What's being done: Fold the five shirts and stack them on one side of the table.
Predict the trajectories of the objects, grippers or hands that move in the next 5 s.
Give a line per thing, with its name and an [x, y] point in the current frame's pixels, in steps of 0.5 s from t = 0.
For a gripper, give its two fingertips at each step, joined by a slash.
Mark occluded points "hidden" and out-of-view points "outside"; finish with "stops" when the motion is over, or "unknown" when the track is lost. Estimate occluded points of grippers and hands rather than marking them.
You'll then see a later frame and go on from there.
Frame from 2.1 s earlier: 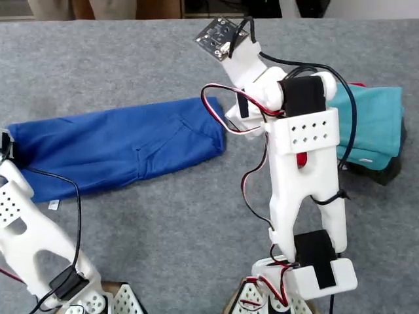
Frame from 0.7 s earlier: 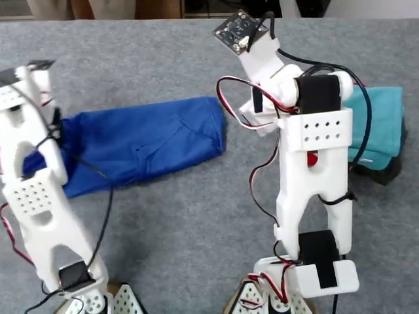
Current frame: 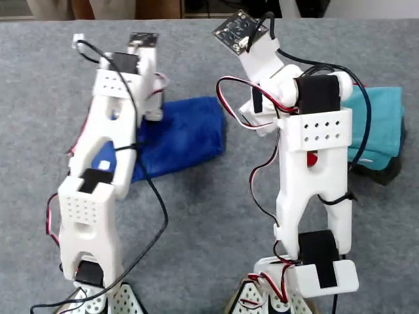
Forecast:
blue shirt: [154, 139] [167, 140] stops
left gripper: [147, 121]/[151, 122] [194, 120]/[199, 121] [175, 114]/[187, 115] [156, 109]/[174, 109] [115, 129]/[132, 127] [68, 156]/[82, 152] [50, 168]/[62, 163] [51, 169]/[63, 165] [52, 171]/[63, 167] stops
right gripper: [252, 127]/[261, 123] [252, 127]/[261, 123] [255, 125]/[264, 121] [258, 124]/[267, 120] [221, 128]/[229, 124] [173, 133]/[180, 129] [168, 140]/[176, 136] [192, 148]/[200, 144] [216, 155]/[224, 151] [211, 152]/[219, 148] [198, 146]/[206, 142]

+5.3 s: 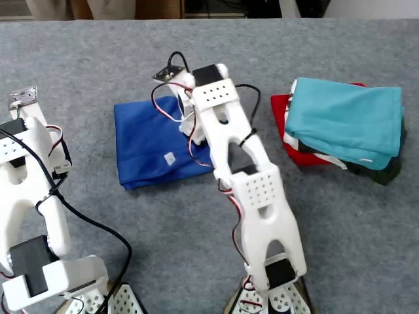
left gripper: [54, 172]/[65, 168] [54, 172]/[65, 168] [54, 172]/[65, 168] [51, 175]/[62, 171] [56, 172]/[68, 168] [69, 162]/[81, 159] [107, 131]/[120, 130] [115, 121]/[126, 120] [108, 115]/[120, 114] [111, 120]/[123, 120] [117, 124]/[128, 124]
right gripper: [191, 142]/[198, 138] [212, 154]/[220, 150] [197, 143]/[204, 138] [192, 149]/[200, 145] [214, 144]/[222, 140] [225, 134]/[233, 130] [203, 114]/[211, 111] [211, 112]/[219, 108] [220, 100]/[229, 96] [224, 130]/[232, 126] [236, 161]/[245, 157]

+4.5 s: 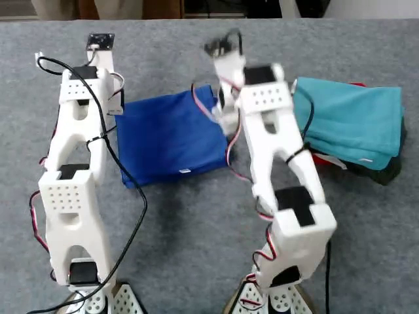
left gripper: [111, 120]/[123, 120] [117, 124]/[128, 124] [117, 122]/[128, 122] [117, 120]/[128, 120] [108, 111]/[120, 111] [75, 113]/[87, 111] [23, 145]/[35, 140] [19, 197]/[30, 191] [40, 219]/[52, 214] [42, 222]/[54, 217] [42, 222]/[54, 217]
right gripper: [224, 130]/[232, 126] [236, 161]/[245, 157] [221, 161]/[229, 156] [216, 156]/[224, 152] [223, 155]/[231, 150] [219, 162]/[232, 159] [202, 169]/[224, 168] [184, 158]/[207, 158] [181, 156]/[199, 157] [194, 151]/[203, 152] [207, 143]/[212, 143]

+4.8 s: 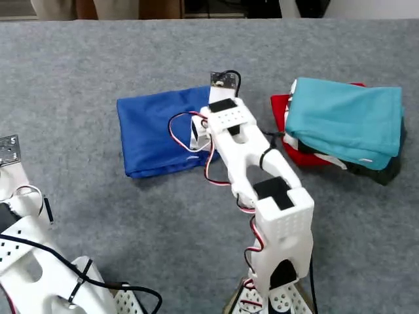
blue shirt: [173, 130] [170, 129] [168, 126] [195, 117] [254, 105] [308, 94] [291, 81] [172, 89] [158, 117] [169, 129] [172, 127]
folded teal shirt: [346, 121] [346, 121] [346, 121] [346, 121] [349, 122] [352, 124] stops
left gripper: [42, 222]/[54, 217] [42, 222]/[54, 217] [42, 222]/[54, 217] [42, 222]/[54, 217] [45, 222]/[57, 217] [50, 219]/[63, 215] [60, 210]/[73, 206] [55, 210]/[68, 205] [60, 197]/[73, 192] [76, 175]/[90, 169] [98, 150]/[114, 141]
right gripper: [208, 148]/[212, 148] [206, 136]/[211, 136] [205, 123]/[210, 123] [231, 104]/[236, 104] [293, 95]/[297, 96] [346, 93]/[351, 94] [313, 77]/[318, 77] [204, 85]/[208, 84] [192, 106]/[196, 104] [203, 116]/[208, 115] [212, 119]/[216, 117]

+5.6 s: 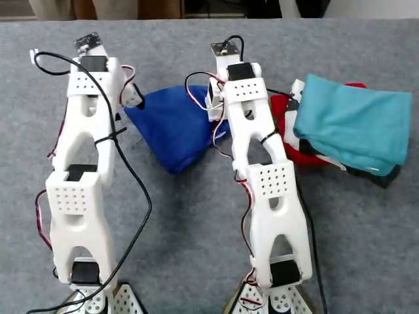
blue shirt: [177, 125] [179, 125] [181, 125] [185, 111] [189, 93] [257, 81] [329, 97] [353, 116] [354, 122] [352, 125] [351, 129]
left gripper: [123, 120]/[142, 108] [132, 119]/[146, 110] [141, 117]/[150, 112] [146, 102]/[150, 98] [147, 85]/[151, 82] [212, 76]/[216, 74] [279, 94]/[283, 93] [303, 108]/[308, 106] [291, 113]/[298, 113] [274, 118]/[283, 118] [256, 122]/[268, 123]
right gripper: [222, 122]/[227, 120] [222, 122]/[227, 120] [222, 122]/[227, 120] [228, 107]/[232, 106] [235, 89]/[240, 88] [307, 91]/[312, 90] [382, 111]/[387, 112] [406, 133]/[410, 134] [398, 135]/[405, 136] [386, 132]/[396, 134] [374, 129]/[386, 131]

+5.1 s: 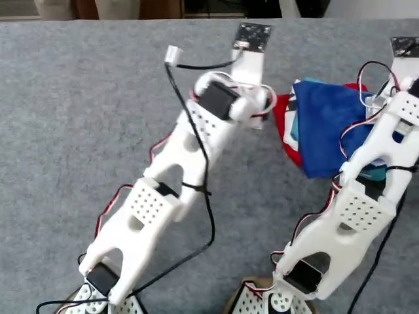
left gripper: [252, 123]/[264, 124] [215, 140]/[227, 141] [178, 156]/[190, 158] [148, 169]/[160, 172] [137, 168]/[151, 169] [117, 179]/[131, 181] [104, 197]/[118, 197] [92, 214]/[105, 214] [83, 226]/[97, 225] stops
right gripper: [372, 129]/[384, 131] [372, 129]/[386, 131] [373, 129]/[387, 132] [379, 132]/[394, 134] [381, 140]/[395, 142] [314, 132]/[329, 130] [295, 160]/[310, 156] [275, 189]/[290, 183] [264, 206]/[278, 199] stops

